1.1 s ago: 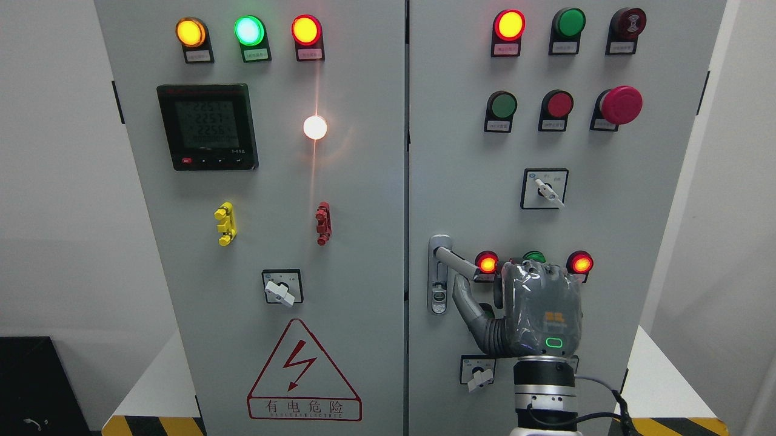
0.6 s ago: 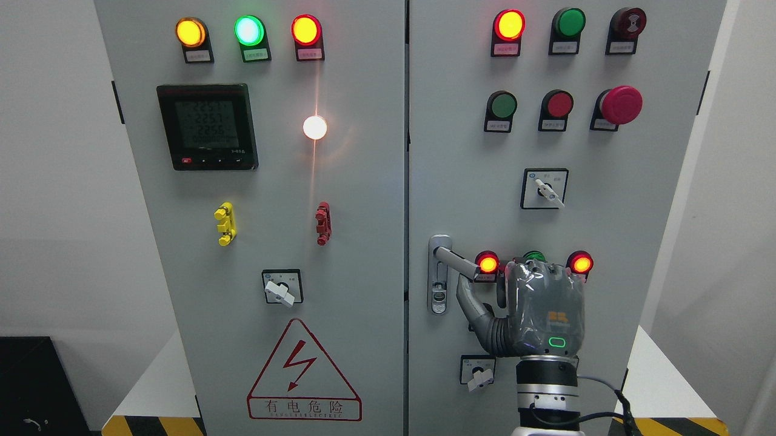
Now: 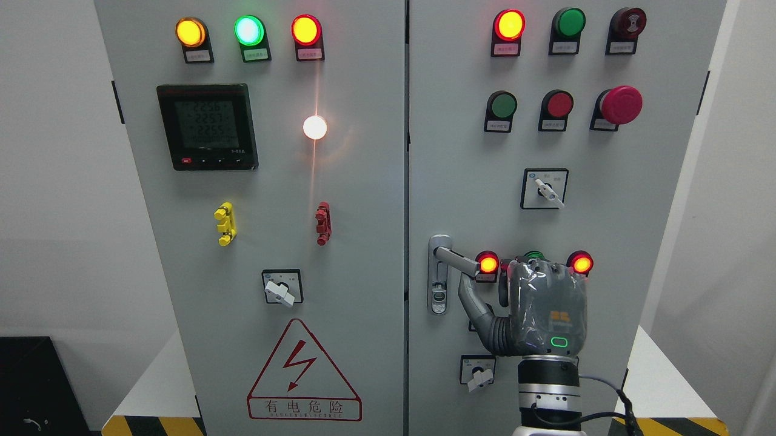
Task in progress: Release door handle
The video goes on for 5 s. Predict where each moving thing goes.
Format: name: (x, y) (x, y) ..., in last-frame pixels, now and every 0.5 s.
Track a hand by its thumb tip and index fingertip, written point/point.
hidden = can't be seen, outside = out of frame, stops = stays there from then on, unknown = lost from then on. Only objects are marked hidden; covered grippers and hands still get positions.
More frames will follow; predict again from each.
grey five-fingered robot hand: (464, 275)/(503, 269) (465, 274)/(504, 268) (466, 274)/(504, 268) (466, 273)/(504, 267) (466, 273)/(505, 267) (468, 276)/(506, 271) (470, 279)/(508, 274) (473, 285)/(510, 281) (478, 305)/(515, 299) (496, 332)/(526, 321) (520, 345)/(549, 299)

